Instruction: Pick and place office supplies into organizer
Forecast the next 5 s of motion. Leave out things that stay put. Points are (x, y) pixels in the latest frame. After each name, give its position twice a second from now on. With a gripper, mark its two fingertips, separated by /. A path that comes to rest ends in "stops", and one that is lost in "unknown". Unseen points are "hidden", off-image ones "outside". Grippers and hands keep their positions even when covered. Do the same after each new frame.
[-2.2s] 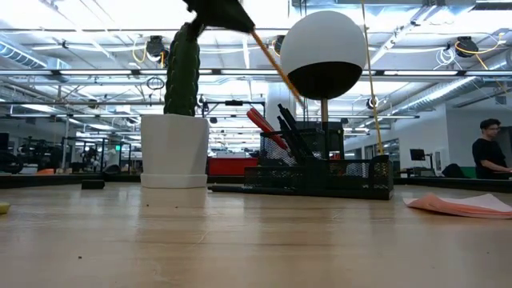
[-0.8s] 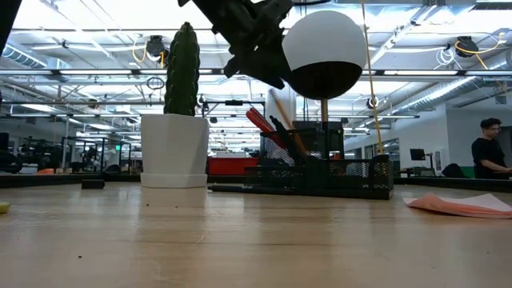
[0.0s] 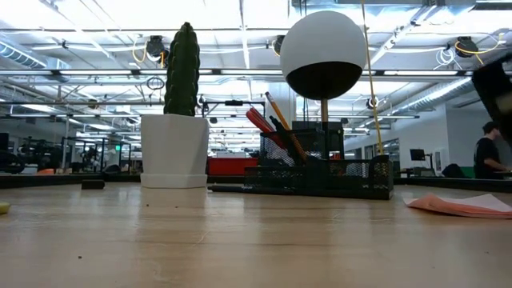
orange pencil with eraser: hidden hidden hidden hidden hidden (114, 210) (133, 203) (165, 191) (216, 144) (295, 46) (330, 4)
yellow sticky note pad: (2, 208) (2, 208) (2, 208) (2, 208) (5, 206) (14, 201) (18, 198) stops
robot's right gripper: outside outside outside outside outside outside outside/(289, 285) (286, 269)/(285, 268) (298, 134)/(298, 134) (345, 34)/(344, 34) (342, 10)/(342, 11)

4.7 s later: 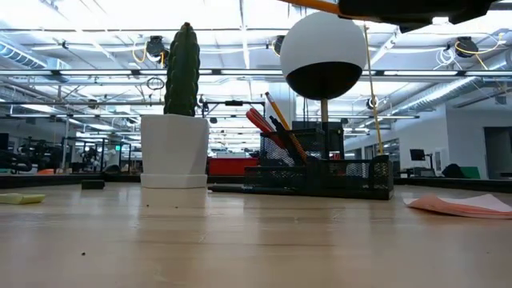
orange pencil with eraser: (326, 7) (333, 2) hidden hidden hidden hidden hidden hidden hidden hidden (277, 50)
robot's left gripper: outside outside outside outside outside outside outside outside outside outside (245, 24)/(246, 23)
robot's right gripper: (343, 14)/(343, 15) (341, 7)/(340, 8) outside outside outside outside outside outside outside outside outside

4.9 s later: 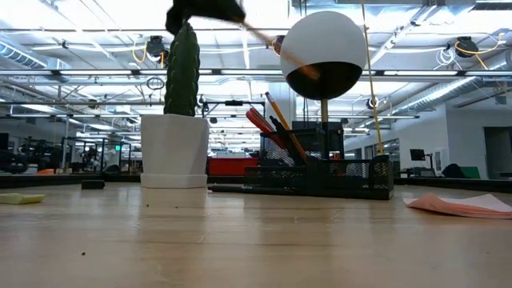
orange pencil with eraser: (277, 48) (278, 59) (289, 86) (288, 112) (282, 127) stops
robot's left gripper: (244, 18)/(245, 16) (253, 36)/(254, 35) (266, 75)/(267, 74) (281, 92)/(283, 90) outside outside (149, 1)/outside (116, 43)/(115, 40) (114, 53)/(113, 50) (115, 53)/(114, 50) (117, 44)/(116, 39)
robot's right gripper: outside outside outside outside outside (445, 20)/(417, 39) outside/(401, 9) (414, 51)/(410, 62) (416, 40)/(408, 48) (422, 26)/(415, 33) (415, 33)/(411, 40)

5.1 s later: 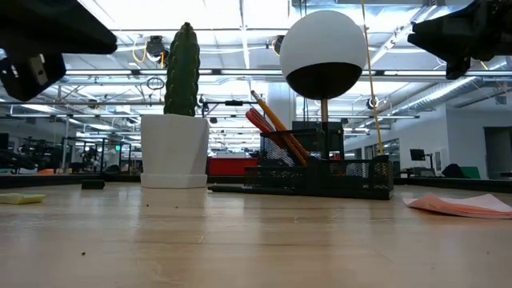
robot's left gripper: (113, 48)/(113, 43) (110, 77)/(111, 64) outside outside outside outside outside outside outside outside outside

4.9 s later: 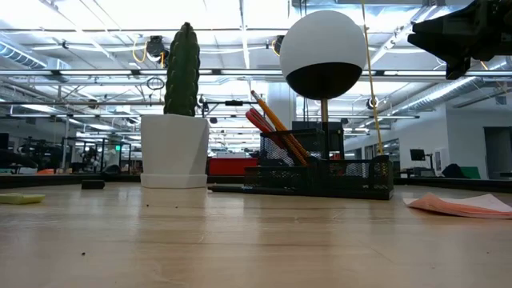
small silver paper clip: hidden hidden (168, 179) (234, 158) (271, 143) hidden hidden hidden hidden hidden hidden
robot's left gripper: outside (15, 202)/(25, 203) (142, 179)/(158, 183) (217, 169)/(232, 172) (260, 142)/(275, 139) (266, 145)/(282, 140) (260, 143)/(276, 139) (165, 139)/(175, 132) (25, 142)/(2, 148) (20, 152)/(1, 165) (14, 117)/outside

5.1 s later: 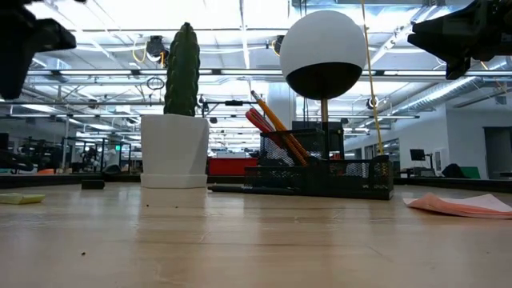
yellow sticky note pad: (18, 198) (18, 198) (18, 198) (18, 198) (18, 198) (18, 198) (26, 198) (30, 197) (123, 164) (207, 112) (244, 114)
robot's left gripper: (14, 104)/outside (10, 156)/outside (45, 154)/(9, 152) (40, 179)/outside (33, 189)/outside (31, 207)/outside (26, 214)/(4, 218) (43, 207)/(30, 209) (120, 169)/(113, 168) (211, 113)/(208, 112) (242, 113)/(242, 112)

